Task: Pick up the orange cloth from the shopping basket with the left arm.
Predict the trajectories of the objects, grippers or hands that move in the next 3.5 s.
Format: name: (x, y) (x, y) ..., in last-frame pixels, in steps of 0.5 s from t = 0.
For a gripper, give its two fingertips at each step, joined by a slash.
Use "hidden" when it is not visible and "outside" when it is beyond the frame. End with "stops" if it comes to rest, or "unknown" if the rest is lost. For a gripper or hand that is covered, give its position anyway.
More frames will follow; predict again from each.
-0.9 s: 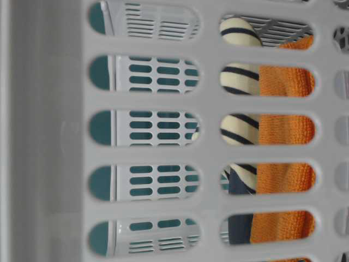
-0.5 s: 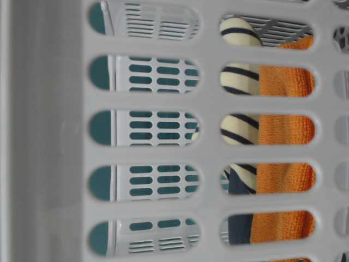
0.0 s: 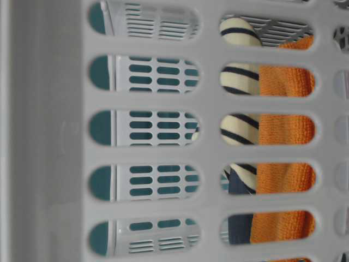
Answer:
orange cloth: (286, 153) (286, 153) (286, 153) (288, 153) (287, 154) (237, 154) (113, 199) (64, 218)
black robot gripper: outside (105, 187)/(98, 191) (188, 152)/(179, 160) (266, 152)/(247, 159) (307, 153)/(289, 158) (224, 146)/(219, 150) outside outside

